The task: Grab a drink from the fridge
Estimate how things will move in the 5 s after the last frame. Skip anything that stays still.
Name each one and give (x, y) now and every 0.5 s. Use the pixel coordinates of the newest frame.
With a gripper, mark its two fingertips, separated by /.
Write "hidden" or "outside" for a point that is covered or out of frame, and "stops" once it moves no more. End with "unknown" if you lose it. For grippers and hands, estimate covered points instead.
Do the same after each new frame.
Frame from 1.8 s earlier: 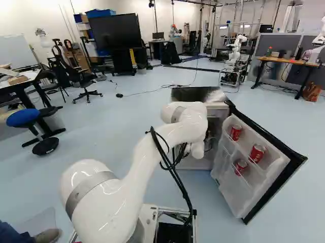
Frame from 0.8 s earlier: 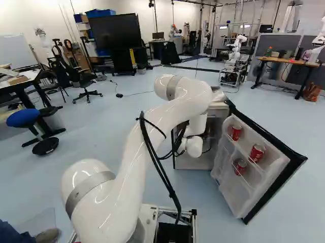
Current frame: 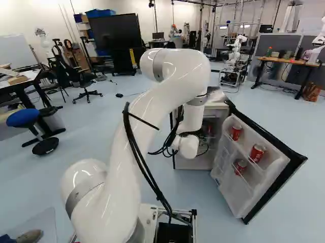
red soda can: hidden (193, 130) (189, 129) (185, 127) (184, 124) (184, 119) (183, 115) (184, 109) (185, 102) (187, 98) (190, 96)
black gripper with orange fingertips: (191, 129)/(200, 129) (189, 129)/(198, 130) (185, 128)/(194, 129) (181, 127)/(190, 128) (179, 123)/(188, 124) (179, 119)/(188, 120) (178, 114)/(188, 115) (179, 108)/(188, 109) (181, 102)/(190, 103) (183, 97)/(192, 99) (185, 96)/(194, 97)

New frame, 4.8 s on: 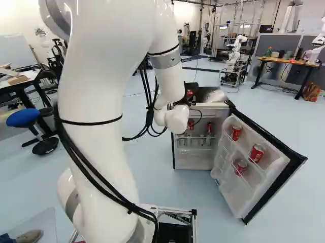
black gripper with orange fingertips: (184, 96)/(194, 97) (186, 95)/(195, 96) (187, 94)/(196, 95) (185, 94)/(199, 94) (181, 92)/(203, 93) (183, 90)/(206, 91) (191, 89)/(216, 91) (203, 88)/(228, 92) (216, 91)/(243, 99) (228, 95)/(255, 106) (235, 98)/(263, 112)

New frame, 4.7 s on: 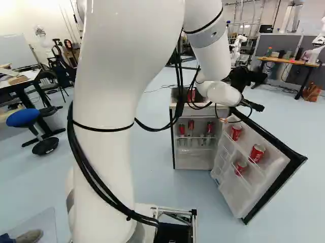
black mini fridge door: (251, 163) (251, 163) (251, 163) (251, 163) (251, 163) (250, 163) (241, 165) (229, 163) (217, 160) (209, 156) (205, 153)
black gripper with orange fingertips: (232, 96)/(259, 109) (237, 99)/(266, 114) (241, 102)/(272, 119) (249, 110)/(273, 129) (254, 114)/(276, 135) (254, 117)/(276, 139) (249, 119)/(269, 141) (245, 122)/(267, 143) (243, 124)/(267, 145) (239, 128)/(269, 150) (235, 140)/(269, 158)

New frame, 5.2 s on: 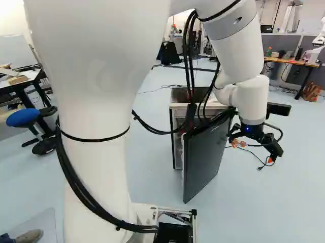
black mini fridge door: (205, 152) (204, 151) (203, 150) (204, 150) (204, 150) (203, 148) (202, 145) (201, 142) (201, 141) stops
black gripper with orange fingertips: (234, 146)/(269, 162) (227, 155)/(263, 162) (219, 156)/(252, 156) (211, 151)/(240, 149) (207, 144)/(235, 143) (200, 141)/(226, 139) (191, 134)/(217, 133) (183, 126)/(208, 127) (181, 125)/(206, 125) (179, 124)/(203, 124) (178, 122)/(202, 122)

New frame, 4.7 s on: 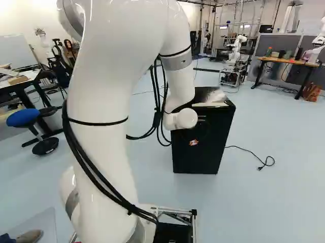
black gripper with orange fingertips: (178, 123)/(202, 123) (177, 122)/(202, 122) (177, 121)/(201, 121) (177, 119)/(201, 119) (176, 119)/(201, 119) (176, 121)/(200, 121) (174, 120)/(200, 121) (174, 114)/(200, 115) (176, 105)/(202, 105) (178, 100)/(202, 101) (179, 96)/(201, 97)

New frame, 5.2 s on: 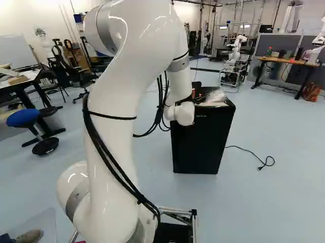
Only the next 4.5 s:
red soda can: (191, 95) (191, 95) (192, 94) (192, 93) (192, 89) (192, 85) (191, 85) (184, 86) (176, 89) (163, 97)
black gripper with orange fingertips: (179, 95)/(201, 95) (181, 93)/(202, 93) (185, 93)/(199, 93) (188, 92)/(197, 93) (188, 88)/(197, 89) (188, 85)/(197, 85) (186, 84)/(196, 85) (179, 85)/(189, 86) (170, 89)/(181, 89) (157, 96)/(170, 97)

